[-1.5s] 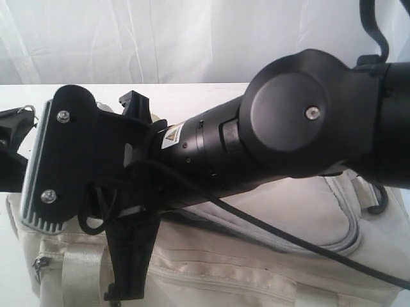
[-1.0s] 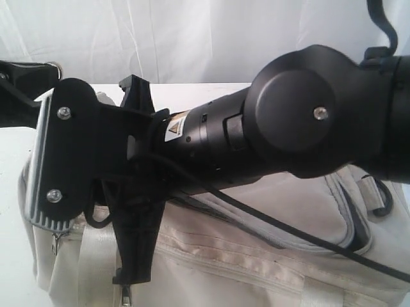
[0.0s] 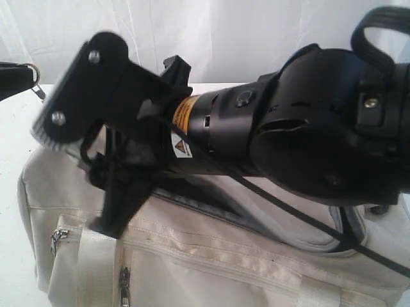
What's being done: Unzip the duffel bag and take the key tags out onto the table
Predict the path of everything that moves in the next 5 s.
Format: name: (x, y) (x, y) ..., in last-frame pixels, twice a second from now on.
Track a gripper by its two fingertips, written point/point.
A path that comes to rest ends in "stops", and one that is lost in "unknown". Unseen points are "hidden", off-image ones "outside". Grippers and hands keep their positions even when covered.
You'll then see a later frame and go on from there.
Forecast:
robot's left gripper: (49, 88)/(52, 91) (55, 94)/(57, 97) (55, 94)/(57, 97) (54, 94)/(56, 96) (54, 94)/(57, 97) (55, 94)/(57, 97) (56, 96)/(58, 99) (57, 97)/(59, 99) (57, 96)/(59, 99) (56, 98)/(58, 101) (71, 86)/(73, 87)
robot's right gripper: (86, 163)/(109, 116) outside/(33, 145) (37, 201)/(61, 171) (68, 164)/(96, 135) (41, 181)/(68, 154) (86, 215)/(108, 181) (64, 212)/(83, 178) (71, 181)/(89, 149) (66, 195)/(85, 166) (68, 193)/(70, 190) (58, 196)/(59, 194)

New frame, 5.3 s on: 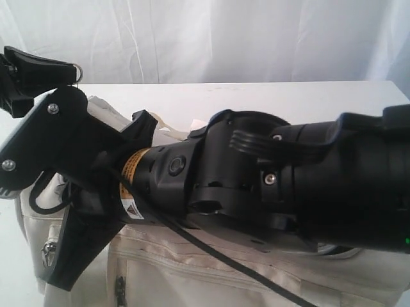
beige duffel bag: (208, 212) (213, 212) (214, 212) (212, 208) (211, 206) (211, 206) (214, 205) (214, 207) (211, 209) stops
robot's left gripper: (85, 73)/(87, 75) (108, 81)/(109, 83) (109, 87)/(110, 88) (87, 43)/(88, 44) (90, 54)/(91, 54) (89, 53)/(91, 53) (90, 57)/(91, 57) (94, 91)/(96, 91) (85, 96)/(87, 96) (95, 94)/(97, 94) (85, 66)/(99, 68)
robot's right gripper: (60, 199)/(61, 197) (74, 194)/(76, 192) (87, 190)/(88, 189) (14, 139)/(50, 102) (26, 111)/(60, 88) (64, 112)/(93, 93) (82, 113)/(86, 110) (99, 109)/(101, 108) (95, 107)/(95, 107) (133, 171)/(152, 135) (147, 169)/(161, 123)

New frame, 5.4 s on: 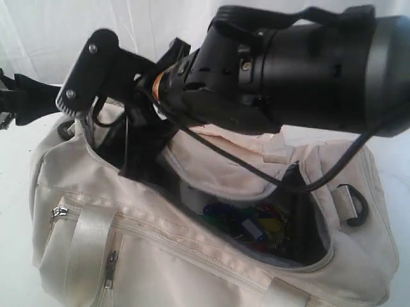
beige duffel bag: (210, 209) (209, 203) (208, 194) (209, 193) (209, 192) (210, 191) (213, 190) (215, 190) (216, 187) (213, 197) (211, 203)
robot's left gripper: (77, 106)/(93, 105) (77, 112)/(99, 111) (92, 121)/(113, 120) (101, 116)/(121, 115) (106, 102)/(125, 103) (122, 125)/(136, 130) (132, 119)/(135, 120) (133, 127)/(136, 128) (136, 130)/(139, 131) (130, 128)/(145, 133) (130, 128)/(146, 133)
robot's right gripper: (135, 116)/(136, 114) (150, 53)/(151, 51) (185, 18)/(186, 16) (201, 18)/(202, 17) (193, 16)/(194, 15) (194, 9)/(195, 8) (223, 13)/(224, 13) (267, 26)/(272, 25) (275, 12)/(311, 8) outside (257, 90)/(267, 80)

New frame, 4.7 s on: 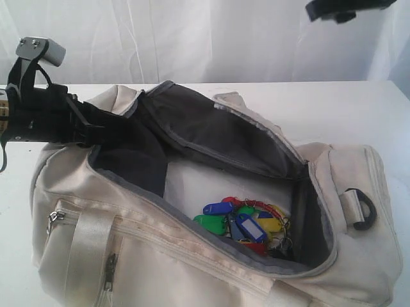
robot's left gripper: (130, 128)/(145, 133) (126, 120)/(143, 126) (98, 64)/(118, 73) outside outside outside outside outside outside outside outside
robot's right gripper: (317, 16)/outside (254, 117)/(261, 110) (275, 152)/(279, 147) (292, 83)/(299, 80) (338, 52)/(346, 49) (320, 45)/(328, 40) (263, 135)/(275, 123) (226, 144)/(254, 117) (207, 176)/(233, 149) (229, 205)/(247, 173) (245, 235)/(260, 208)

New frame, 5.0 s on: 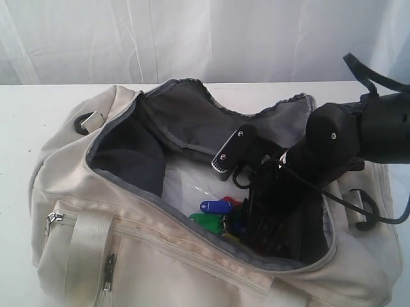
beige duffel bag: (213, 202) (209, 200) (209, 200) (209, 200) (209, 200) (209, 200) (209, 200) (200, 200) (177, 199) (102, 194) (84, 194)
ring of coloured key tags: (238, 224) (229, 213) (228, 166) (264, 116) (360, 119) (408, 158) (405, 210) (379, 235) (327, 221) (247, 200) (229, 191)
robot's right gripper: (245, 235)/(260, 208) (245, 197)/(248, 192) (247, 130)/(251, 125) (282, 64)/(287, 59) outside outside outside (350, 200)/(354, 198) (281, 214)/(283, 213) (207, 191)/(208, 190) (190, 176)/(191, 176)

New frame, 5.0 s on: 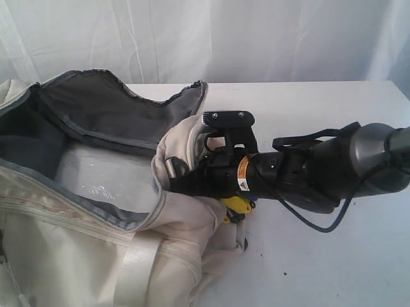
ring of coloured key tags: (229, 191) (255, 213) (281, 235) (290, 246) (280, 229) stops
robot's right gripper: (190, 176)/(191, 176) (236, 133)/(237, 133) (295, 189)/(296, 189) (275, 195)/(275, 195) (264, 177)/(289, 168) (259, 118)/(292, 109) outside outside outside stops

